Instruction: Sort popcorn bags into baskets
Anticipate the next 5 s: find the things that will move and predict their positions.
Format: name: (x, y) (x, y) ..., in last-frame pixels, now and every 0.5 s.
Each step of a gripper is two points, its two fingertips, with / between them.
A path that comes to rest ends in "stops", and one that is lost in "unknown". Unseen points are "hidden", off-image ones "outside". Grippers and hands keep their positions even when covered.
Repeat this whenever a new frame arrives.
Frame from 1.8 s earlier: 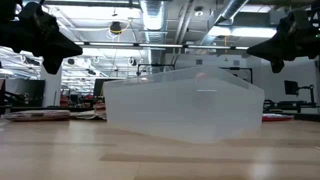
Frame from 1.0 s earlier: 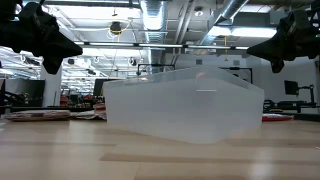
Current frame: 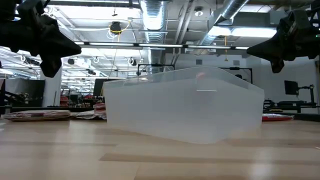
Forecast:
red popcorn bag: (113, 110) (113, 110) (113, 110) (113, 110) (113, 110) (113, 110) (114, 108) (120, 96) (126, 84) (133, 54) (150, 13)
robot's left gripper: (80, 50)/(79, 49) (85, 45)/(85, 43) (83, 44)/(84, 43) (92, 34)/(93, 15) (77, 70)/(94, 60) (79, 102)/(95, 90) (89, 113)/(104, 100) (110, 115)/(118, 106) (121, 95)/(122, 95) (132, 45)/(132, 45) outside
robot's right gripper: (247, 53)/(247, 54) (247, 53)/(247, 54) (247, 51)/(247, 53) (247, 50)/(247, 52) (249, 26)/(249, 27) (251, 32)/(252, 34) (252, 33)/(252, 35) (252, 34)/(252, 36) (252, 34)/(252, 36) (252, 34)/(252, 36) (254, 41)/(255, 43)

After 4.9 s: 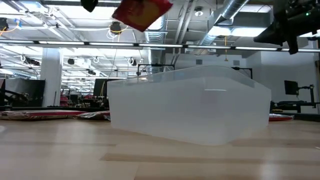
red popcorn bag: (142, 9) (182, 28) (212, 70) (210, 106) (205, 117) (201, 123) stops
robot's left gripper: outside (191, 8)/(191, 8) (235, 65)/(235, 65) (229, 84)/(230, 82) (224, 91)/(232, 79) (225, 80)/(238, 62) (219, 26)/(236, 6) (98, 25)/(114, 23) (74, 62)/(88, 63) (47, 92)/(63, 93) (42, 114)/(60, 112)
robot's right gripper: (253, 39)/(254, 41) (255, 49)/(257, 51) (257, 54)/(258, 55) (257, 54)/(258, 55) (257, 53)/(258, 54) (257, 53)/(258, 54) (257, 53)/(258, 54) (256, 52)/(257, 54) (256, 57)/(257, 58) (255, 61)/(257, 62) (255, 61)/(257, 62)

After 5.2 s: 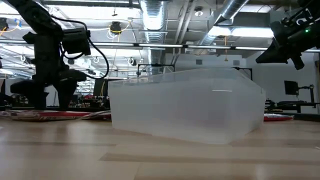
red popcorn bag: (43, 116) (62, 114) (80, 98) (121, 55) (157, 30) (181, 25) (206, 20) (204, 55) (200, 82) (194, 113) (193, 120)
robot's left gripper: (42, 121)/(60, 116) (54, 119)/(59, 117) (77, 103)/(77, 103) (119, 52)/(119, 52) (144, 26)/(144, 26) (186, 21)/(186, 21) (175, 17)/(175, 17) (170, 49)/(170, 49) (168, 65)/(168, 65) (169, 66)/(175, 63) (180, 46)/(192, 40)
robot's right gripper: (255, 61)/(257, 62) (255, 61)/(257, 62) (255, 61)/(257, 62) (255, 61)/(257, 62) (255, 61)/(257, 62) (255, 61)/(257, 62) (256, 61)/(257, 63) (256, 61)/(257, 63) (256, 62)/(257, 63) (256, 61)/(257, 63) (250, 41)/(250, 43)

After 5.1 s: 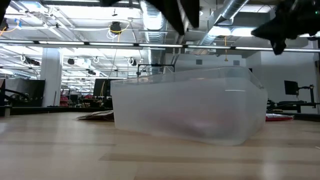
translucent plastic bin: (190, 105) (190, 105) (190, 105) (190, 105) (190, 105) (190, 105) (190, 105) (190, 105) (190, 105) (192, 105) (202, 105)
red popcorn bag: (205, 126) (205, 126) (205, 126) (205, 126) (201, 131) (201, 131) (201, 131) (201, 131) (201, 131) (203, 131) (211, 132)
red popcorn bag: (193, 120) (193, 120) (193, 120) (191, 122) (185, 125) (185, 125) (185, 125) (185, 125) (185, 125) (186, 126) (193, 126)
red popcorn bag: (103, 116) (103, 116) (103, 116) (103, 116) (103, 116) (103, 116) (103, 116) (103, 116) (103, 116) (106, 116) (123, 116)
robot's left gripper: (186, 31)/(197, 25) outside outside outside outside outside (93, 68)/(108, 65) (89, 106)/(104, 101) (88, 117)/(104, 109) (96, 124)/(112, 115) (105, 129)/(109, 126)
robot's right gripper: (251, 32)/(250, 34) (244, 29)/(242, 31) (211, 83)/(211, 83) (185, 107)/(185, 107) (177, 85)/(177, 85) (225, 19)/(224, 23) (249, 7)/(248, 18) (248, 24)/(248, 32) (245, 23)/(245, 32) stops

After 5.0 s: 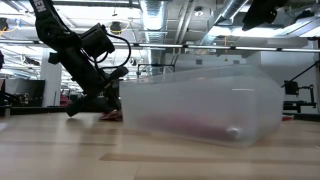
red popcorn bag: (211, 132) (215, 132) (217, 132) stops
red popcorn bag: (193, 126) (197, 126) (198, 127) (198, 127) (200, 127) stops
red popcorn bag: (123, 116) (124, 100) (131, 79) (133, 64) (91, 91) (50, 118) (50, 118) (49, 118) (55, 98) (61, 78) (66, 57)
robot's left gripper: (105, 129)/(109, 126) (113, 109)/(113, 109) (119, 52)/(119, 52) (150, 26)/(150, 26) (141, 10)/(142, 8) (49, 46)/(68, 40) (16, 84)/(38, 80) (13, 127)/(40, 115) (25, 124)/(26, 123) (52, 87)/(52, 87) (83, 24)/(83, 24)
robot's right gripper: (244, 22)/(244, 31) (242, 20)/(242, 28) (242, 20)/(241, 27) (242, 21)/(241, 27) (244, 17)/(241, 24) (236, 27)/(232, 37) (222, 34)/(219, 45) (221, 31)/(218, 44) (220, 30)/(217, 43) (223, 10)/(220, 26) outside/(226, 9)

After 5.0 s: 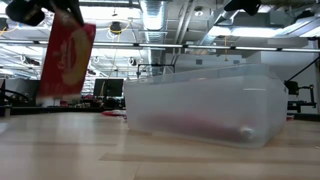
translucent plastic bin: (206, 105) (206, 105) (206, 105) (206, 105) (206, 105) (206, 105) (206, 105) (206, 105) (234, 106) (243, 107) (243, 107)
red popcorn bag: (219, 132) (219, 132) (219, 132) (219, 132) (219, 132) (219, 132) (219, 132) (219, 132) (244, 136) (258, 138) (258, 138)
red popcorn bag: (201, 127) (201, 127) (201, 127) (201, 127) (201, 127) (201, 127) (201, 127) (201, 127) (221, 129) (234, 132) (234, 132)
red popcorn bag: (66, 57) (139, 21) (178, 24) (200, 36) (210, 43) (220, 50) (231, 61) (237, 62) (237, 73) (240, 83) (234, 116)
robot's left gripper: (83, 24)/(83, 24) outside outside outside outside outside outside outside (208, 32)/(208, 32) (193, 48)/(193, 48) (179, 64)/(191, 52)
robot's right gripper: outside/(226, 9) outside/(230, 8) outside/(240, 5) outside/(245, 3) outside outside outside/(252, 1) stops

